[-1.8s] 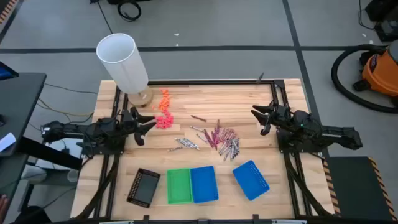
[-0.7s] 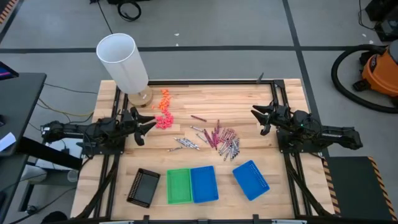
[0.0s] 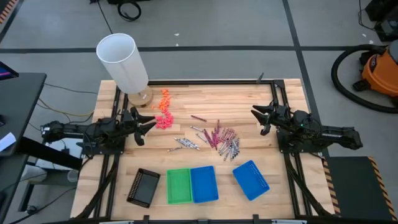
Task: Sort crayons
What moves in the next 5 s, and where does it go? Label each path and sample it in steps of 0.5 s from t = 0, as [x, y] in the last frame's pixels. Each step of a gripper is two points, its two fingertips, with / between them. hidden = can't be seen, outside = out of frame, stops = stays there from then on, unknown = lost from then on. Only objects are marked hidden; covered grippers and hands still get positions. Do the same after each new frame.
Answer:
robot's left gripper: [155, 118]/[156, 123] [155, 118]/[156, 123] [154, 116]/[155, 121] [151, 111]/[151, 115] [153, 114]/[154, 118] [163, 117]/[165, 121] [167, 119]/[169, 123] [168, 122]/[170, 126] [166, 125]/[169, 129] stops
robot's right gripper: [251, 110]/[252, 106] [251, 110]/[252, 106] [251, 110]/[252, 106] [256, 105]/[257, 101] [250, 108]/[251, 105] [236, 114]/[238, 110] [224, 116]/[225, 112] [207, 117]/[209, 113] [197, 117]/[199, 113] [201, 118]/[202, 114] [204, 121]/[205, 117]

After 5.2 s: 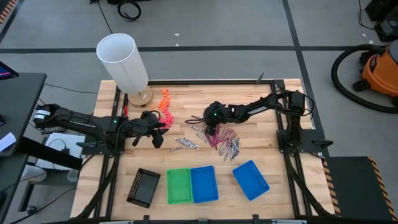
purple crayon: [198, 118] [199, 116] [208, 144] [223, 160] [240, 172] [250, 179] stops
robot's right gripper: [204, 121]/[205, 118] [204, 119]/[204, 118] [213, 141]/[213, 140] [242, 165]/[242, 164] [257, 178]/[257, 176] [254, 175]/[256, 169] [240, 154]/[241, 149] [234, 145]/[236, 141] [232, 144]/[234, 140] [232, 142]/[233, 141] [218, 153]/[218, 151]

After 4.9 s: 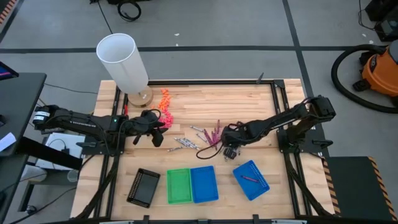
robot's left gripper: [165, 124]/[168, 129] [166, 124]/[168, 129] [166, 124]/[169, 128] [167, 123]/[169, 128] [167, 123]/[169, 128] [167, 123]/[169, 128] [170, 126]/[171, 131] [172, 139]/[172, 144] [172, 147]/[173, 152] [172, 147]/[174, 152] [172, 151]/[172, 152]
robot's right gripper: [226, 144]/[227, 143] [209, 166]/[209, 164] [203, 180]/[202, 178] [206, 187]/[205, 186] [205, 182]/[202, 180] [198, 164]/[195, 160] [198, 135]/[197, 131] [201, 134]/[201, 131] [203, 135]/[203, 132] [205, 139]/[205, 136] [205, 142]/[205, 138]

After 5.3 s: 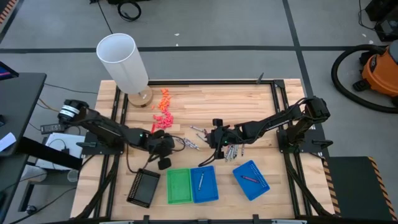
gray crayon: [175, 149] [175, 159] [170, 172] [155, 185] hidden hidden [149, 190] stops
robot's left gripper: [171, 152]/[172, 152] [173, 162]/[173, 162] [167, 172]/[167, 172] [142, 192]/[142, 192] [141, 192]/[141, 192] [143, 181]/[149, 183] [155, 158]/[160, 163] [171, 145]/[173, 151] [179, 139]/[180, 145] [182, 140]/[181, 146] [183, 142]/[182, 147]
robot's right gripper: [205, 141]/[205, 138] [207, 138]/[207, 134] [208, 130]/[208, 127] [208, 130]/[209, 127] [204, 130]/[204, 127] [202, 132]/[202, 129] [202, 135]/[202, 132] [206, 136]/[206, 133] [206, 137]/[206, 134] [218, 127]/[218, 124] [220, 129]/[220, 125]

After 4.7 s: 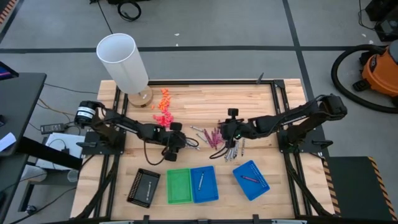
robot's left gripper: [183, 140]/[182, 146] [182, 143]/[182, 147] [179, 146]/[178, 150] [179, 146]/[179, 149] [178, 146]/[177, 149] [177, 149]/[177, 149] [174, 152]/[174, 153] [162, 171]/[163, 172] [150, 185]/[151, 185] [144, 185]/[145, 185] [145, 188]/[145, 188]

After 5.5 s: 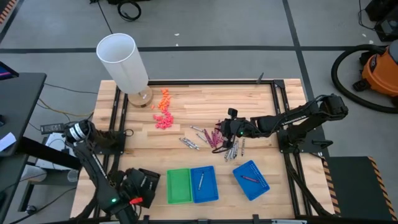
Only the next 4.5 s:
gray crayon: [192, 144] [192, 144] [192, 144] [192, 144] [192, 144] [192, 144] hidden hidden hidden [149, 187]
robot's left gripper: [142, 180]/[148, 184] [159, 160]/[164, 165] [179, 148]/[181, 155] [184, 141]/[184, 147] [182, 137]/[181, 141] [181, 138]/[180, 142] [179, 144]/[179, 145] [174, 158]/[174, 158] [161, 180]/[161, 181] [144, 193]/[144, 194]
robot's right gripper: [215, 128]/[216, 125] [215, 130]/[215, 127] [215, 136]/[215, 133] [216, 140]/[216, 137] [216, 140]/[216, 137] [216, 140]/[216, 137] [216, 141]/[216, 137] [216, 141]/[216, 138] [216, 144]/[215, 140] [213, 143]/[213, 139]

